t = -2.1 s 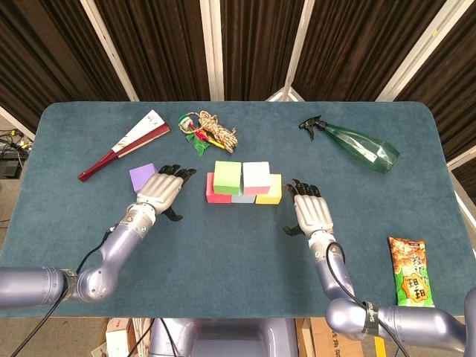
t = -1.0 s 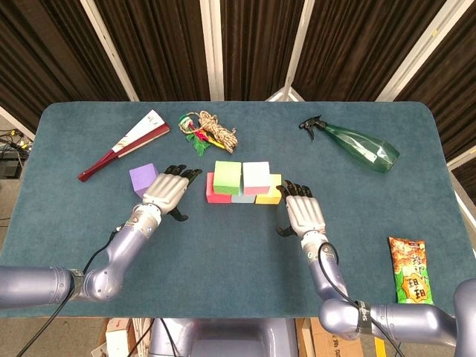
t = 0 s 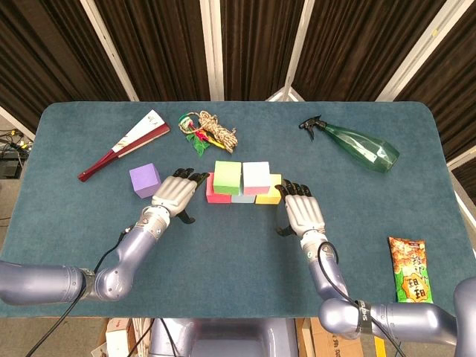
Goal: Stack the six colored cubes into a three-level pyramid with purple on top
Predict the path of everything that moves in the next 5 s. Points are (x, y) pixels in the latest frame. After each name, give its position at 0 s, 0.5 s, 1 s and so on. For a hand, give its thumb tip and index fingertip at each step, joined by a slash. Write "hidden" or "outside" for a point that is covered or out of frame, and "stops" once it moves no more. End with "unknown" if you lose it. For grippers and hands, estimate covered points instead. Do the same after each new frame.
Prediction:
left robot hand: (194, 220)/(208, 175) (196, 221)/(211, 176) (199, 222)/(213, 177) (199, 222)/(215, 177) (198, 222)/(214, 177) (191, 217)/(206, 171) (177, 208)/(191, 158) (158, 205)/(170, 154) (138, 208)/(149, 156) (129, 208)/(136, 158) (131, 205)/(130, 155)
right robot hand: (276, 228)/(275, 186) (274, 229)/(273, 187) (272, 229)/(271, 187) (270, 229)/(269, 186) (270, 228)/(269, 185) (278, 226)/(278, 182) (296, 221)/(298, 177) (320, 221)/(327, 178) (346, 235)/(357, 192) (357, 255)/(369, 212) (362, 258)/(375, 214)

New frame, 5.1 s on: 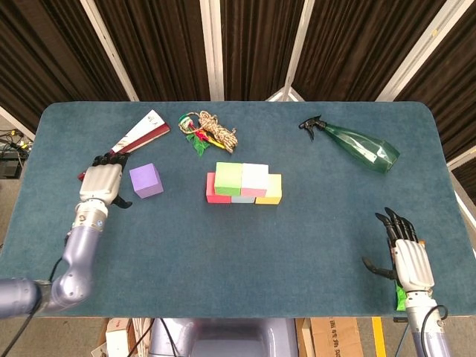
purple cube: (147, 180) (147, 180) (147, 180) (147, 180) (147, 180) (147, 180) (147, 180) (147, 180) (145, 176) (152, 163) (173, 146)
left robot hand: (132, 204)/(129, 155) (137, 199)/(132, 152) (138, 197)/(132, 152) (140, 197)/(133, 152) (143, 198)/(137, 155) (148, 196)/(144, 160) (150, 194)/(145, 158) (148, 193)/(144, 161) (147, 187)/(142, 158) (151, 173)/(149, 142) (171, 158)/(172, 124)
right robot hand: (363, 258)/(376, 214) (372, 259)/(386, 214) (380, 257)/(393, 213) (382, 255)/(395, 211) (384, 254)/(397, 211) (385, 254)/(399, 210) (385, 254)/(399, 210) (385, 254)/(399, 211) (384, 254)/(399, 210) (388, 252)/(404, 209) (389, 251)/(404, 208)

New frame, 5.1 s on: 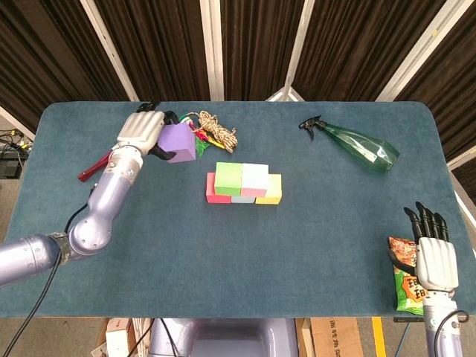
purple cube: (178, 143) (205, 142) (227, 149) (236, 155) (239, 160) (241, 163) stops
left robot hand: (175, 155)/(177, 120) (202, 153)/(206, 118) (225, 161)/(231, 126) (234, 166)/(240, 132) (237, 172)/(243, 137) (239, 175)/(245, 140) (240, 178)/(247, 143) (239, 178)/(246, 141) (239, 178)/(247, 140) (241, 178)/(249, 140) (243, 177)/(250, 142)
right robot hand: (390, 251)/(405, 208) (390, 249)/(405, 208) (392, 248)/(408, 207) (394, 248)/(411, 206) (394, 248)/(411, 205) (393, 248)/(410, 206) (396, 247)/(414, 205) (397, 247)/(416, 205) stops

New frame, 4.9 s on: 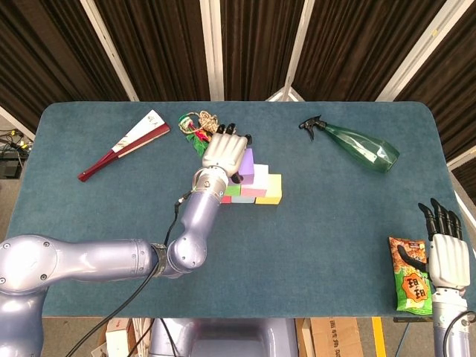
left robot hand: (242, 178)/(250, 142) (243, 176)/(251, 143) (244, 176)/(252, 142) (243, 177)/(252, 143) (242, 177)/(252, 139) (244, 178)/(254, 138) (242, 173)/(253, 125) (203, 165)/(213, 110) (132, 168)/(138, 110) (93, 217)/(95, 166) (73, 257)/(65, 210)
right robot hand: (399, 245)/(419, 204) (399, 245)/(420, 204) (400, 245)/(421, 204) (401, 245)/(422, 204) (402, 245)/(423, 204) (402, 245)/(424, 204) (402, 245)/(424, 204) (398, 246)/(419, 205) (394, 246)/(412, 205) (391, 250)/(403, 208) (392, 254)/(402, 211)

